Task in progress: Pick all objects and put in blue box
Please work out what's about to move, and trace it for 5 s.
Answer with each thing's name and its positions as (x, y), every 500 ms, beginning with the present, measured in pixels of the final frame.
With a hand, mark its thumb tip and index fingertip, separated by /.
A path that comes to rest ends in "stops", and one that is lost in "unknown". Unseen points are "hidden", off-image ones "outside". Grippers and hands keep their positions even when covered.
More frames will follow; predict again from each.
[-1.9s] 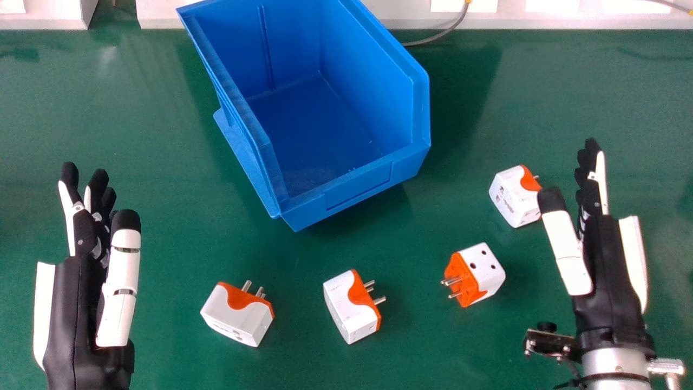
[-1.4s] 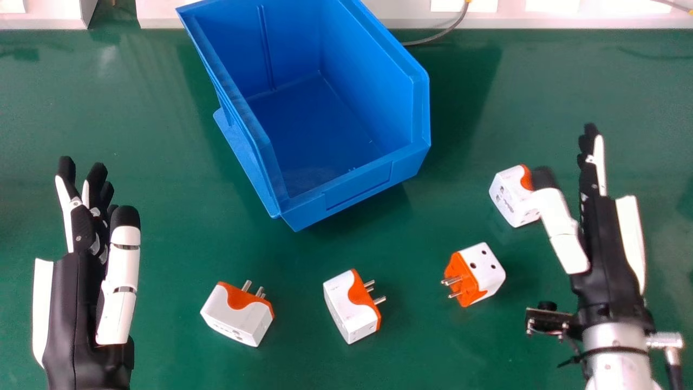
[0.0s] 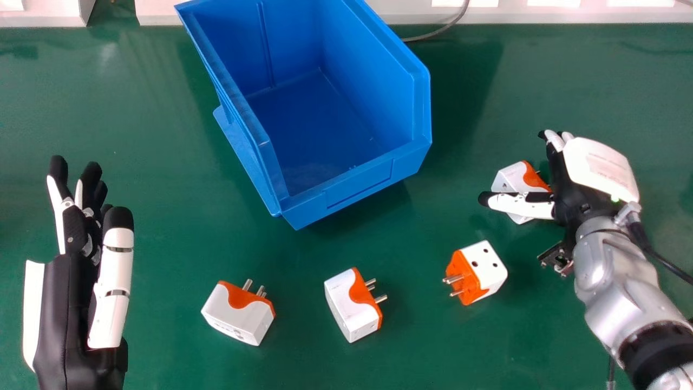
white and orange plug adapter: (522, 192) (524, 187) (528, 188) (533, 190) (541, 194) (550, 191) (544, 187) (510, 188) (437, 207) (419, 211) (428, 207)
left robot hand: (119, 212)/(58, 160) (115, 213)/(54, 161) (114, 211)/(51, 159) (115, 209)/(50, 156) (120, 209)/(50, 156) (130, 209)/(54, 154) (127, 207)/(49, 153) (126, 206)/(46, 151) (128, 204)/(47, 150) (132, 203)/(51, 151) (135, 204)/(54, 153)
right robot hand: (483, 198)/(542, 134) (485, 193)/(542, 132) (489, 199)/(528, 132) (494, 205)/(515, 137) (502, 204)/(520, 163) (508, 198)/(531, 158) (498, 190)/(524, 145) (461, 194)/(487, 142) (389, 178)/(406, 110) (316, 126)/(327, 50) (295, 95)/(307, 19)

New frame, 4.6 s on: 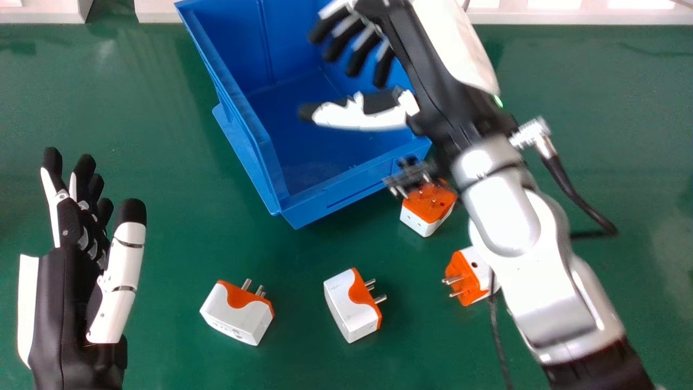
right robot hand: (303, 112)/(314, 37) (292, 91)/(305, 14) (313, 91)/(328, 9) (382, 149)/(403, 62) (421, 237)/(486, 114) (426, 296)/(507, 162) (430, 309)/(499, 194) (433, 305)/(494, 206) (436, 301)/(489, 218) (432, 299)/(467, 236) (431, 295)/(454, 246)

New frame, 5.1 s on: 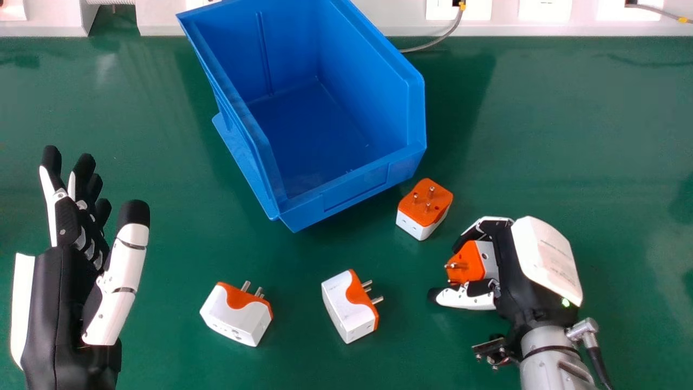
white and orange plug adapter: (476, 266) (493, 232) (471, 179) (392, 118) (306, 63) (272, 39) (268, 34) (272, 28) (285, 42) (290, 56) (297, 89)
left robot hand: (135, 205)/(51, 151) (137, 201)/(51, 145) (139, 198)/(53, 142) (142, 200)/(58, 145) (146, 203)/(61, 150) stops
right robot hand: (431, 294)/(455, 246) (436, 269)/(464, 209) (409, 228)/(434, 154) (337, 175)/(352, 95) (266, 126)/(270, 45) (244, 102)/(243, 20) (246, 94)/(245, 10) (255, 83)/(258, 3) (271, 97)/(271, 15) (278, 111)/(276, 27) (277, 125)/(274, 32)

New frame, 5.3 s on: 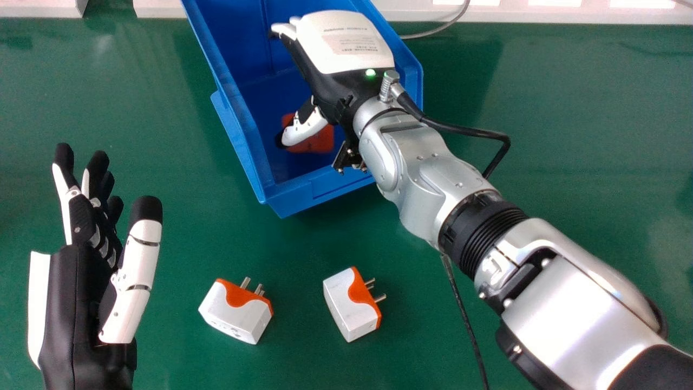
white and orange plug adapter: (309, 132) (319, 144) stops
left robot hand: (147, 202)/(64, 147) (147, 198)/(63, 144) (151, 197)/(65, 143) (154, 195)/(68, 141) (156, 193)/(71, 139) (157, 191)/(74, 138) (157, 189)/(75, 135) (154, 188)/(72, 133) (153, 190)/(71, 135) (148, 191)/(64, 135) (141, 191)/(56, 135)
right robot hand: (279, 141)/(272, 34) (278, 133)/(272, 2) (306, 126)/(323, 2) (334, 118)/(374, 2) (362, 166)/(406, 57) (390, 228)/(432, 125) (402, 257)/(442, 164) (396, 245)/(430, 158) (393, 241)/(424, 153) (394, 234)/(421, 158) (395, 225)/(418, 165)

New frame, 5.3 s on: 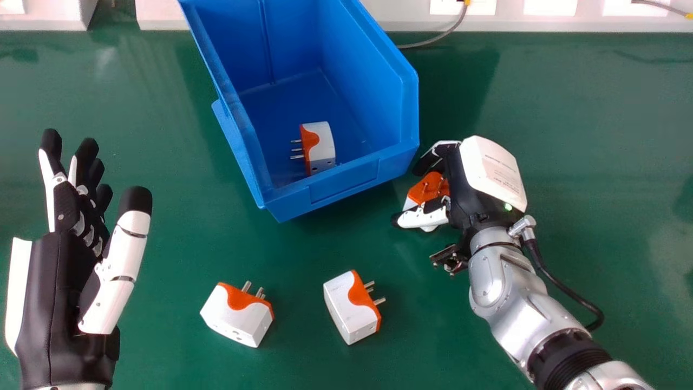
white and orange plug adapter: (430, 202) (431, 206) (432, 211) (409, 194) (351, 132) (294, 70) (283, 75) (287, 79) (290, 91) (309, 131) (293, 151)
left robot hand: (137, 192)/(51, 134) (141, 187)/(53, 128) (145, 182)/(55, 123) (151, 179)/(63, 121) (156, 183)/(67, 126) (160, 186)/(72, 131) (162, 191)/(76, 135) (157, 196)/(70, 142) (156, 197)/(68, 143) (152, 193)/(65, 138) (151, 189)/(63, 134)
right robot hand: (395, 220)/(417, 170) (393, 225)/(420, 173) (390, 230)/(422, 176) (366, 224)/(391, 159) (310, 168)/(327, 95) (255, 112)/(263, 32) (253, 113)/(256, 46) (261, 117)/(262, 54) (264, 130)/(265, 71) (288, 151)/(271, 50) (283, 135)/(270, 15)

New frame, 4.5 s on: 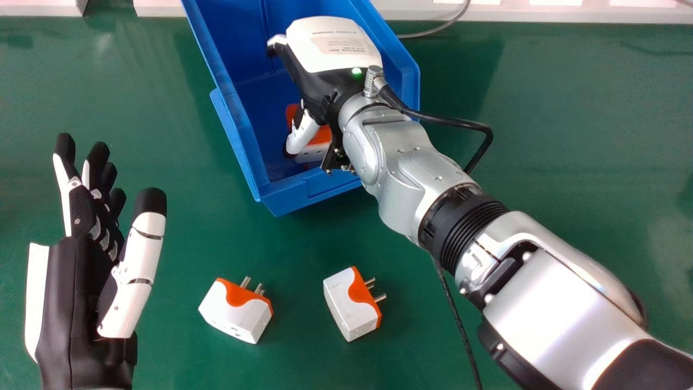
white and orange plug adapter: (309, 131) (293, 151) (285, 147) stops
white and orange plug adapter: (319, 144) (320, 135) stops
white and orange plug adapter: (353, 307) (353, 307) (353, 307) (353, 307) (353, 307) (353, 307) (353, 307) (353, 307) (353, 307) (354, 302) (356, 292)
left robot hand: (152, 193)/(65, 138) (151, 189)/(63, 134) (154, 188)/(66, 132) (156, 186)/(67, 131) (154, 185)/(64, 130) (152, 183)/(61, 130) (152, 182)/(61, 129) (149, 182)/(59, 129) (142, 183)/(54, 129) (139, 180)/(49, 124) (136, 177)/(44, 121)
right robot hand: (288, 151)/(271, 50) (283, 135)/(270, 15) (289, 116)/(286, 1) (308, 149)/(315, 39) (329, 245)/(324, 135) (349, 341)/(332, 231) (344, 359)/(319, 250) (339, 358)/(310, 254) (343, 360)/(314, 262) (346, 347)/(315, 266) (350, 336)/(323, 269)

